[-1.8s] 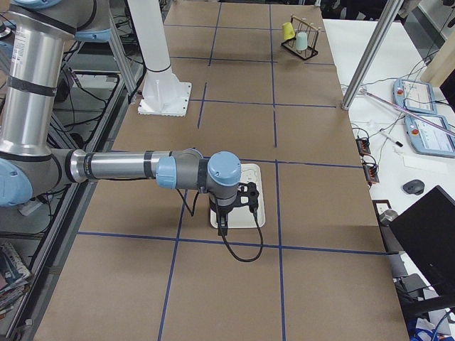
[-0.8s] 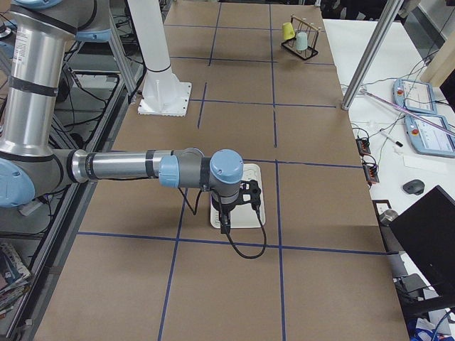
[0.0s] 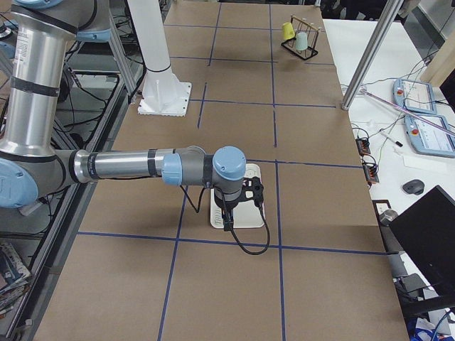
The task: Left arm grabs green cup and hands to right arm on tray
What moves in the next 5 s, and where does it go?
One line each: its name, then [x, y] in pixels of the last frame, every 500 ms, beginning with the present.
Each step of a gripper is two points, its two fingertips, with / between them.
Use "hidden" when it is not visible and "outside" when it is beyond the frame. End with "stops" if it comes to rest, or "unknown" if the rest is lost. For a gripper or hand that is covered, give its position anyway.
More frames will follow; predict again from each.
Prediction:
pale green cup: [301, 41] [301, 41] [301, 41] [301, 41] [301, 41] [299, 35] [296, 26] [292, 18] [284, 22] [275, 26] [259, 40]
robot's left gripper: outside [293, 6]/[288, 10] [299, 25]/[296, 32] [302, 34]/[299, 42] [302, 38]/[299, 46] [301, 40]/[298, 47] [303, 33]/[301, 39] [291, 18]/[289, 23] [278, 15]/[277, 20] [271, 26]/[271, 29] [255, 43]/[257, 43]
robot's right gripper: [225, 202]/[227, 226] [225, 202]/[228, 226] [225, 202]/[228, 226] [225, 201]/[228, 225] [225, 201]/[228, 225] [225, 201]/[228, 225] [225, 201]/[228, 225] [225, 201]/[228, 225] [232, 189]/[234, 212] [243, 154]/[244, 175] [244, 118]/[245, 138]

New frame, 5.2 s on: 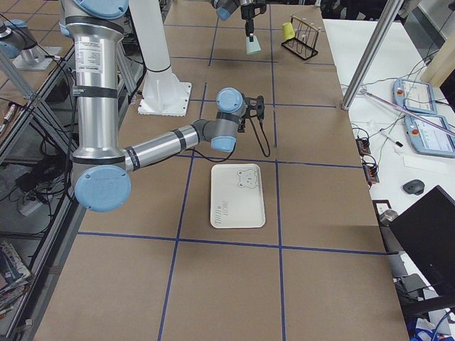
pale green cup: [252, 45] [239, 48] [226, 50] [223, 49] stops
robot's left gripper: [249, 47]/[251, 46] [236, 55]/[238, 50] [224, 55]/[225, 46] [216, 53]/[217, 43] [213, 53]/[215, 42] [213, 53]/[215, 42] [212, 54]/[215, 43] stops
robot's right gripper: [243, 106]/[243, 126] [236, 79]/[236, 99] [229, 52]/[230, 72] [224, 39]/[224, 58] [218, 35]/[219, 54] [215, 35]/[215, 54] [214, 33]/[215, 52] [216, 32]/[216, 51] [217, 34]/[218, 51] stops

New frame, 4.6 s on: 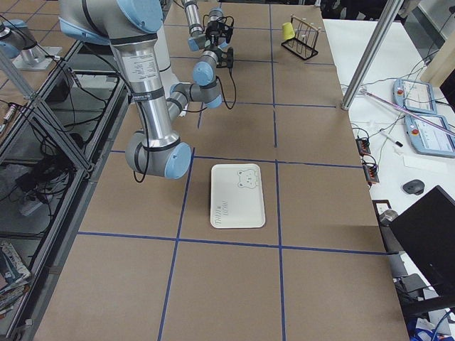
pale green cup: [220, 48] [220, 48] [221, 49] [221, 49] [221, 49] [223, 53] [233, 69] [243, 85] [246, 105] [246, 128] [244, 153]
robot's left gripper: [209, 55]/[212, 44] [209, 55]/[212, 44] [209, 55]/[212, 44] [214, 55]/[217, 39] [233, 56]/[236, 41] [243, 61]/[247, 47] [256, 65]/[261, 56] [268, 55]/[272, 54] [265, 38]/[265, 43] [257, 13]/[253, 21] outside/[243, 1]
robot's right gripper: [218, 36]/[218, 48] [218, 38]/[218, 49] [218, 43]/[218, 47] [218, 45]/[218, 46] [218, 45]/[218, 46] [219, 46]/[219, 46] [232, 57]/[232, 58] [243, 78]/[243, 79] [245, 100]/[245, 101] [246, 123]/[246, 123] [241, 146]/[241, 147]

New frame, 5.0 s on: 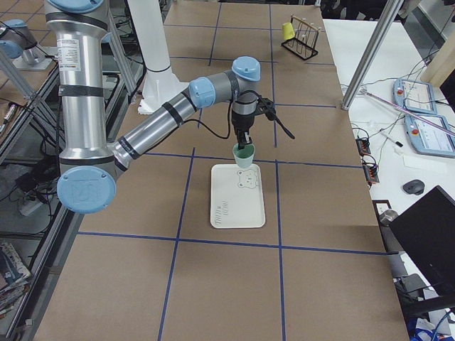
pale green cup: [244, 156] [240, 170] [237, 181] [235, 184] [233, 187] stops
robot's right gripper: [240, 148]/[241, 149] [240, 164]/[241, 165] [235, 175]/[235, 175] [229, 180]/[229, 181] [229, 178]/[230, 183] [229, 166]/[232, 181] [231, 176]/[237, 195] [213, 197]/[218, 220] [209, 200]/[211, 225] stops

